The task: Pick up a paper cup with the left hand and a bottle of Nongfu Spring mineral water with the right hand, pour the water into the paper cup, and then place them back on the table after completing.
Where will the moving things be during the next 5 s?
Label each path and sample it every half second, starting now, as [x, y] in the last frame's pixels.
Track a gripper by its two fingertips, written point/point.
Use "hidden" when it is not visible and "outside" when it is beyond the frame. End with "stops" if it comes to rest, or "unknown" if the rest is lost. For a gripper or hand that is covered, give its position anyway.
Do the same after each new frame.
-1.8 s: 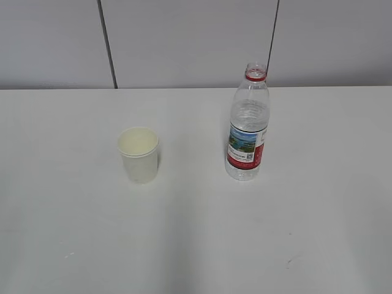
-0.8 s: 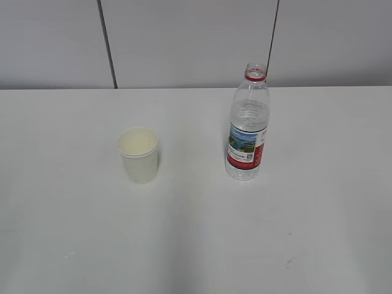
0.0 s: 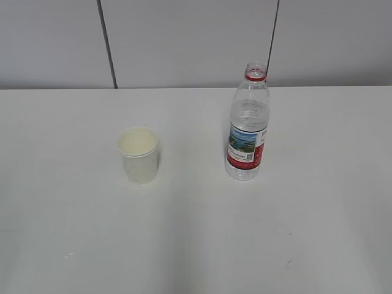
robot's left gripper: outside outside outside outside outside/[25, 121] [47, 153]/[75, 163] [57, 168]/[83, 179] [82, 168]/[105, 180] [108, 163]/[135, 178] [125, 154]/[150, 168] [130, 158]/[153, 171]
robot's right gripper: outside outside [365, 81]/outside [330, 92]/[368, 76] [318, 132]/[353, 117] [296, 158]/[326, 144] [280, 176]/[307, 161] [276, 168]/[303, 152] [276, 168]/[303, 152] [276, 168]/[303, 152] [266, 161]/[291, 146]

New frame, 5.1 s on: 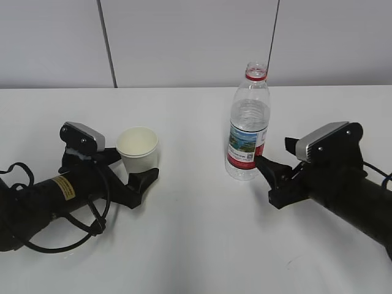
white paper cup: [139, 155] [139, 155] [139, 155] [139, 155] [137, 154] [137, 154] [139, 150] [145, 145] [153, 146] [154, 142] [155, 144]
clear water bottle with red label: [248, 125] [248, 124] [247, 124] [247, 123] [247, 124] [247, 124] [246, 124] [243, 124] [234, 118] [221, 106] [216, 97]
robot's left gripper: [130, 158]/[153, 171] [131, 158]/[152, 170] [131, 158]/[152, 170] [131, 158]/[152, 170] [133, 159]/[150, 169] [134, 160]/[149, 168] [135, 151]/[149, 159] [143, 153]/[156, 161] [153, 149]/[165, 159] stops
robot's right gripper: [259, 161]/[284, 146] [246, 151]/[272, 137] [235, 144]/[263, 133] [228, 139]/[255, 128] [229, 139]/[252, 129] [230, 139]/[252, 130] [229, 139]/[251, 130] [229, 140]/[248, 131] [222, 136]/[239, 121] [212, 121]/[226, 101] [205, 105]/[214, 80]

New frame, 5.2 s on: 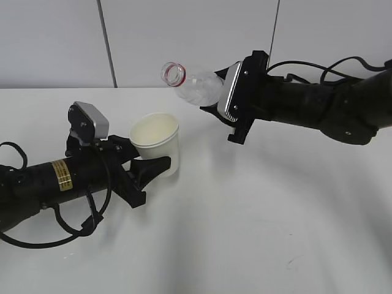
white paper cup: [156, 145] [158, 151] [160, 154] [163, 160] stops
clear water bottle with red label: [214, 93] [212, 90] [210, 86] [209, 89] [208, 92] [208, 92] [208, 92] [209, 90] [209, 87] stops
robot's left gripper: [156, 151]/[167, 162] [157, 157]/[168, 168] [159, 159]/[169, 171] [162, 165]/[172, 179] stops
robot's right gripper: [206, 104]/[214, 79] [209, 104]/[212, 77] [209, 96]/[211, 70] [210, 96]/[209, 70] [211, 96]/[209, 70] [211, 96]/[208, 70] [212, 95]/[208, 70] [213, 92]/[210, 67] [214, 90]/[211, 64] stops

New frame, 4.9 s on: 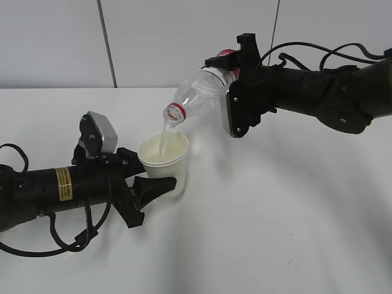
white paper cup: [164, 164] [162, 158] [159, 152] [155, 146] [155, 150] [155, 154] [156, 158] [156, 164] [156, 167] stops
clear water bottle with red label: [209, 86] [212, 80] [215, 76] [219, 85] [237, 95] [237, 106] [236, 115] [235, 117] [234, 119] stops
robot's left gripper: [162, 168]/[172, 182] [162, 167]/[171, 181] [159, 157]/[169, 169] [155, 152]/[166, 162] [154, 156]/[165, 167] [155, 164]/[166, 175] [154, 162]/[165, 173] [154, 168]/[164, 179] [153, 175]/[164, 186] stops
robot's right gripper: [215, 89]/[212, 64] [217, 87]/[215, 61] [212, 89]/[225, 68] [207, 105]/[223, 92] [223, 110]/[242, 102] [222, 123]/[241, 115] [221, 129]/[240, 119] [220, 131]/[238, 121] [220, 134]/[238, 123] [220, 135]/[238, 124] [219, 140]/[242, 127]

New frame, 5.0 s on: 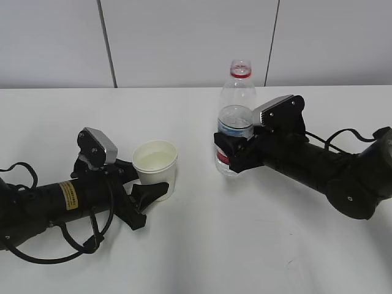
robot's left gripper: [153, 174]/[164, 186] [149, 176]/[162, 189] [143, 189]/[156, 204] [116, 189]/[129, 201] [65, 151]/[83, 157] [30, 136]/[52, 142] outside/[19, 137] outside/[2, 148] outside/[3, 144] outside outside
robot's right gripper: [219, 139]/[242, 126] [222, 143]/[246, 129] [228, 147]/[253, 133] [240, 159]/[265, 148] [297, 142]/[325, 138] [309, 128]/[336, 127] [325, 114]/[355, 110] [363, 116]/outside [362, 117]/outside [362, 108]/outside outside

